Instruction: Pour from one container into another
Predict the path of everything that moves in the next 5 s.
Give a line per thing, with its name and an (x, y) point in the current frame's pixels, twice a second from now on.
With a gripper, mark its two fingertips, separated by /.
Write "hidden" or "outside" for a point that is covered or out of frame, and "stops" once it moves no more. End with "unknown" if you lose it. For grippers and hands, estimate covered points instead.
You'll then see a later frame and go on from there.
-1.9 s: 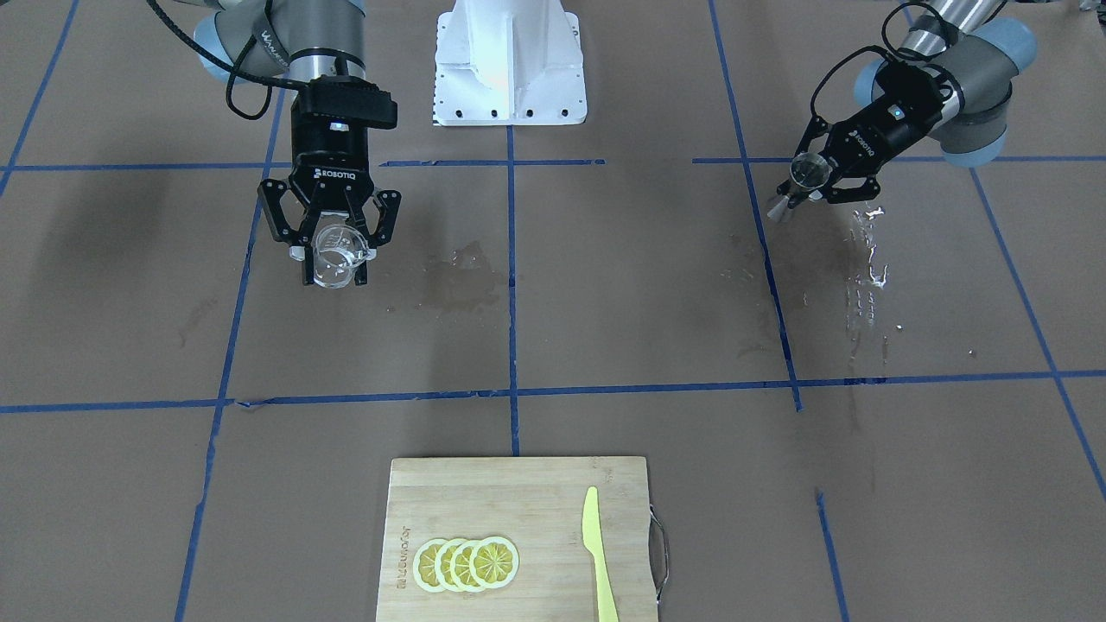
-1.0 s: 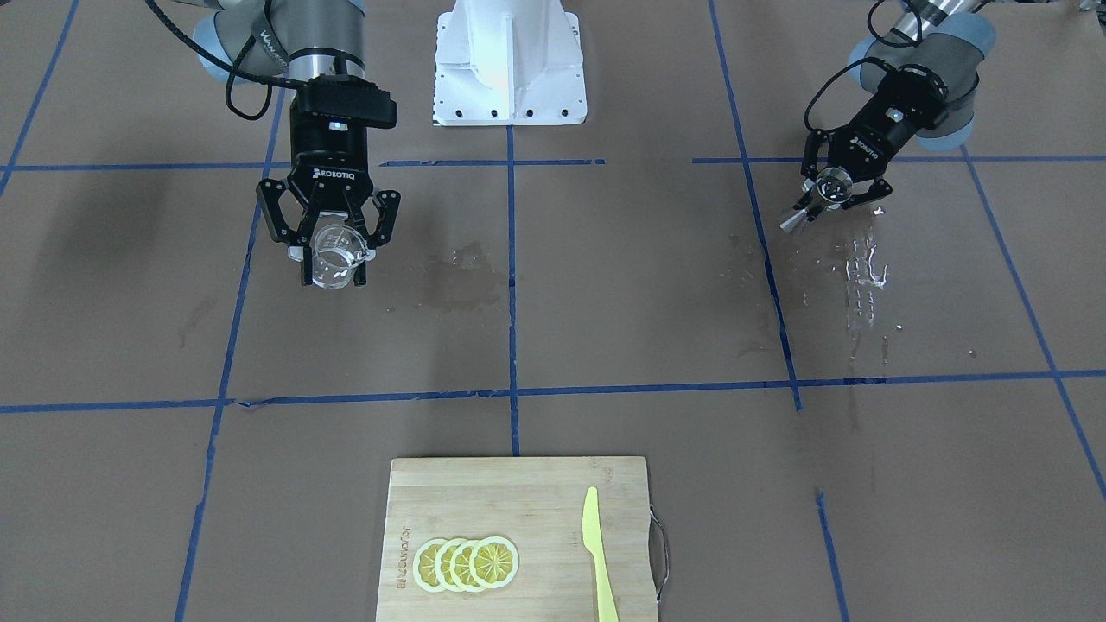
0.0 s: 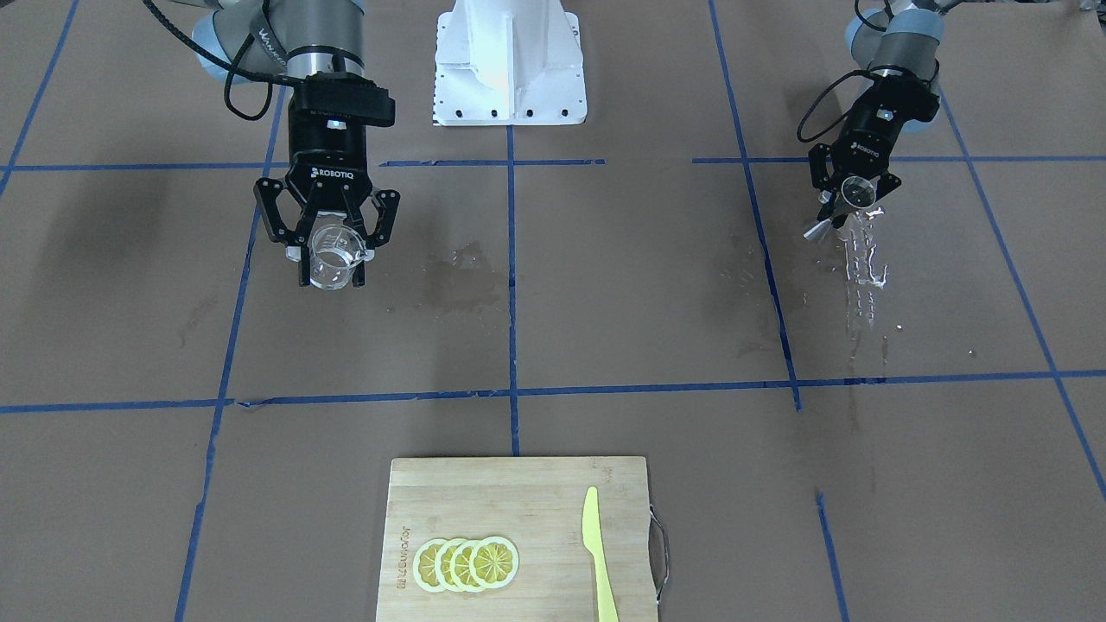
steel jigger: (840, 209) (831, 214) (823, 217) (816, 220) (810, 222) (805, 222) stops
robot's left gripper: (836, 227)/(824, 222) (834, 229)/(821, 223) (818, 238)/(805, 233) (813, 239)/(800, 234) (801, 237)/(789, 232) stops

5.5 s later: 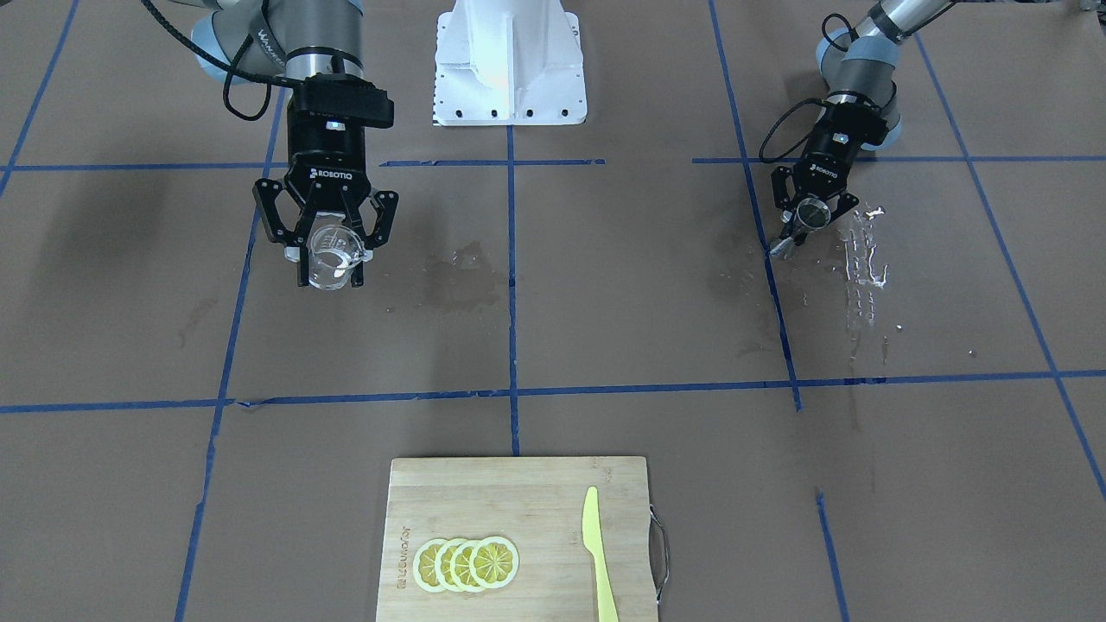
robot's left gripper: (797, 245)/(784, 240) (796, 246)/(784, 241) (797, 246)/(784, 241) (801, 247)/(781, 239) (817, 246)/(772, 227) (824, 243)/(771, 220) (821, 237)/(767, 213) (823, 235)/(768, 211) (828, 234)/(772, 209) (845, 230)/(787, 202) (880, 252)/(818, 221)

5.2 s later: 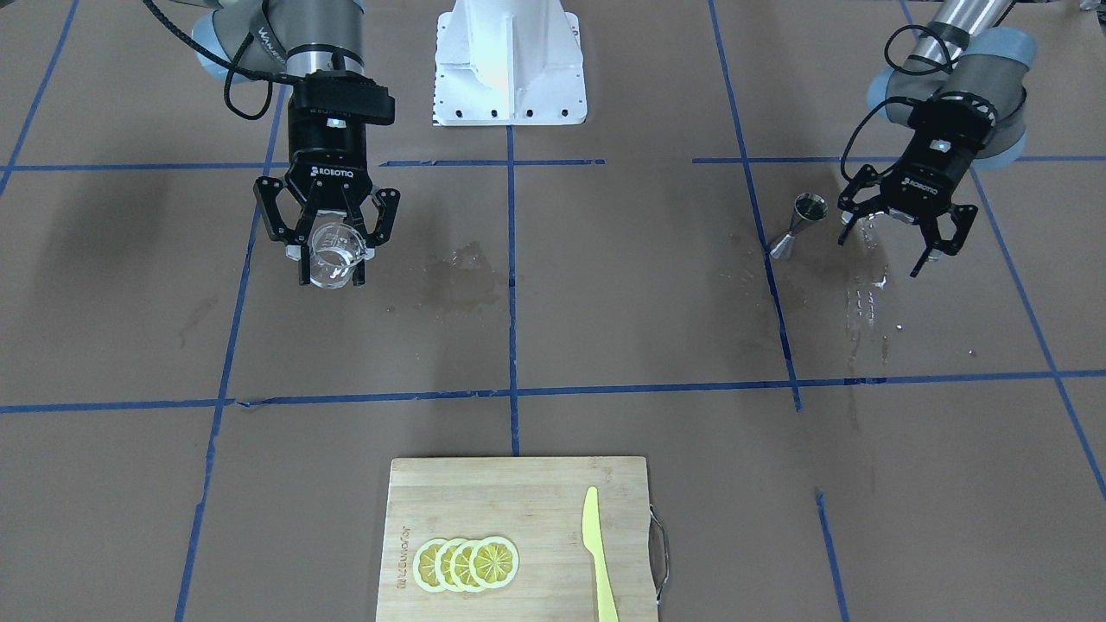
clear glass cup: (335, 254) (335, 254) (332, 255) (330, 256) (330, 256) (333, 254) (336, 253) (337, 251) (308, 254) (270, 259) (235, 254)
robot's left gripper: (909, 273)/(842, 244) (1002, 325)/(926, 294) outside/(1047, 349) outside outside outside outside outside stops
robot's right gripper: (354, 293)/(304, 292) (354, 294)/(304, 293) (351, 295)/(301, 295) (349, 296)/(300, 296) (350, 296)/(301, 295) (352, 294)/(303, 294) (355, 293)/(307, 292) (359, 290)/(309, 291) (344, 294)/(296, 298) (294, 294)/(247, 299) (242, 288)/(201, 292)

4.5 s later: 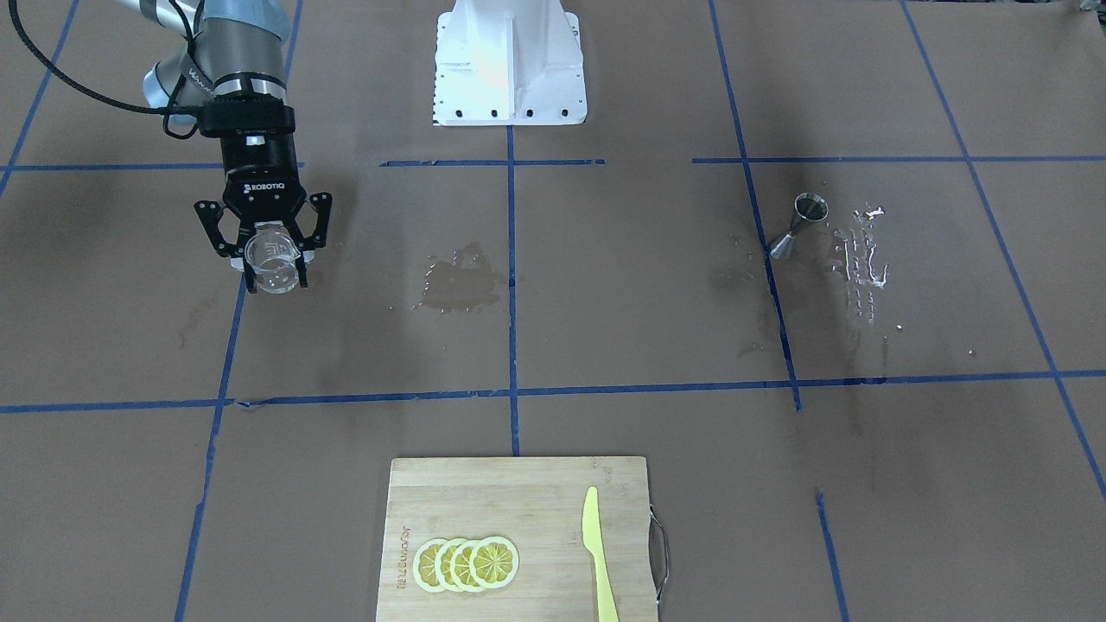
clear glass cup: (271, 259) (236, 254) (212, 249) (215, 244) (219, 238) (223, 236) (228, 238) (229, 239) (225, 244) (223, 248) (223, 253)
robot's right gripper: (295, 294)/(249, 299) (244, 288)/(202, 292) (234, 278)/(196, 282) (238, 264)/(203, 268) (241, 263)/(207, 268) (248, 265)/(213, 270) (254, 266)/(220, 270) (252, 268)/(218, 273) (246, 273)/(211, 277) stops

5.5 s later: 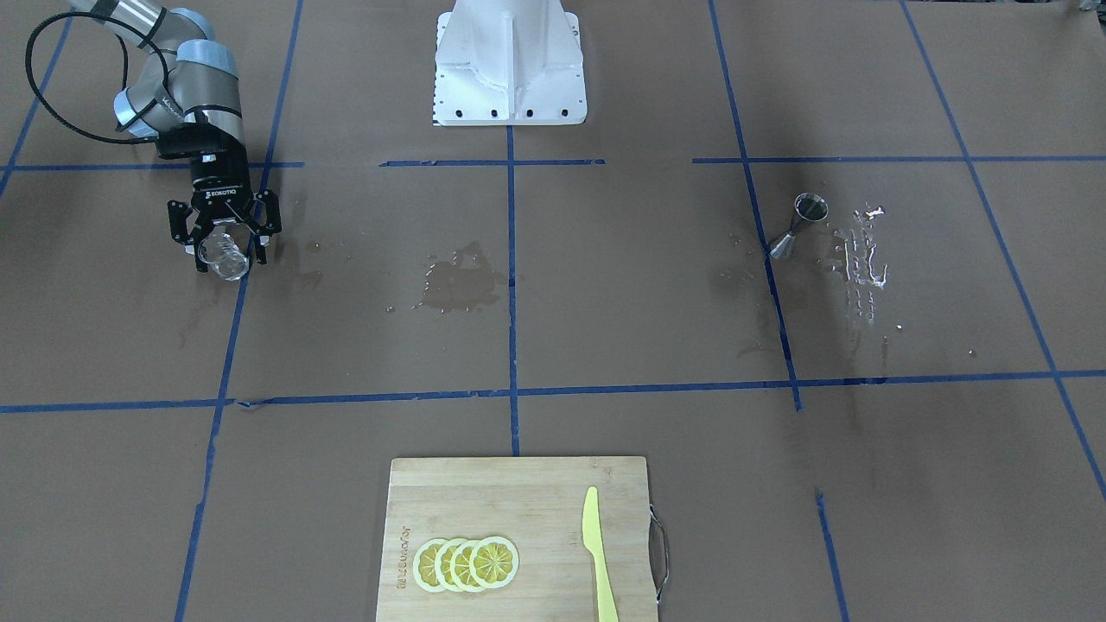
robot's right gripper: (261, 271)/(206, 278) (263, 270)/(199, 278) (242, 280)/(174, 286) (239, 283)/(169, 291) (188, 329)/(112, 340) (53, 358)/outside outside outside outside outside outside

